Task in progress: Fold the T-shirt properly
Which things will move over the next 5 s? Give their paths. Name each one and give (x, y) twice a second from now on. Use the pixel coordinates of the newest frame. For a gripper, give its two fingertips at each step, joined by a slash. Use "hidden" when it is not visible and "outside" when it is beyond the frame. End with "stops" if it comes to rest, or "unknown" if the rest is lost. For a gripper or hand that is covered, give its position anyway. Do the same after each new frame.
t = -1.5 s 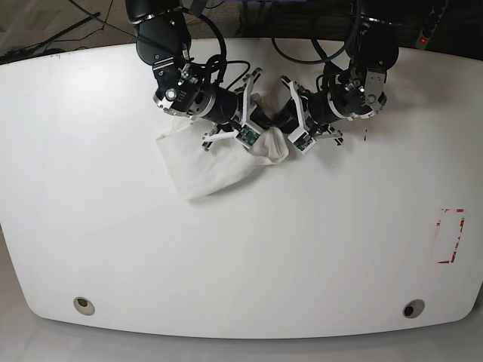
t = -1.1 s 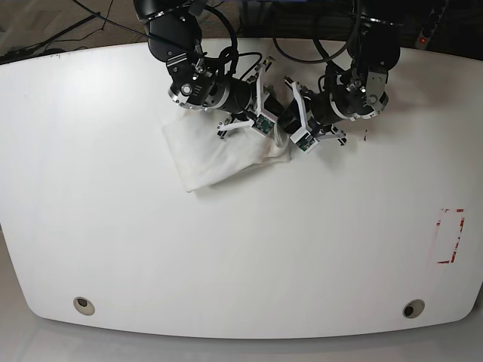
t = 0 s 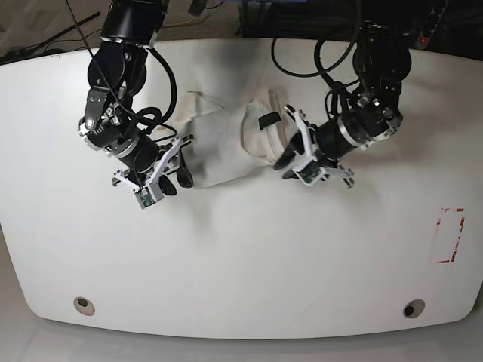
white T-shirt: (226, 139) (226, 140) (230, 143) (230, 143) (233, 142) (273, 152) (294, 158) (303, 158) (317, 167) (322, 174) (352, 170)
robot's left gripper: (283, 182)/(276, 175) (258, 161)/(253, 154) (279, 177)/(273, 170) (282, 131)/(277, 124) (285, 149)/(280, 143) (329, 202)/(323, 196) (318, 194)/(311, 188) (305, 152)/(294, 143) (331, 170)/(320, 162) (339, 188)/(310, 176) (357, 184)/(331, 176)
robot's right gripper: (189, 186)/(175, 192) (182, 176)/(177, 177) (175, 206)/(169, 208) (191, 194)/(187, 197) (179, 160)/(174, 163) (226, 134)/(222, 138) (256, 141)/(251, 146) (231, 149)/(226, 152) (230, 149)/(225, 152) (226, 149)/(221, 153) (226, 150)/(221, 153)

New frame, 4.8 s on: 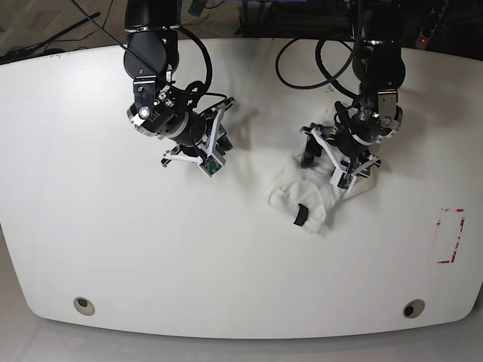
white T-shirt: (325, 177) (394, 159) (463, 141) (477, 137) stops
robot's left gripper: (336, 182)/(310, 173) (420, 169)/(395, 167) outside/(471, 142) outside (416, 179)/(388, 175) (372, 104)/(342, 98) (366, 19)/(339, 13) outside outside (358, 3)/(339, 2) (353, 3)/(334, 2)
robot's right gripper: (227, 150)/(222, 153) (226, 154)/(221, 158) (224, 154)/(219, 158) (206, 165)/(201, 169) (157, 183)/(152, 185) (130, 130)/(125, 132) (142, 40)/(136, 41) outside outside (186, 13)/(182, 13) (183, 18)/(179, 19)

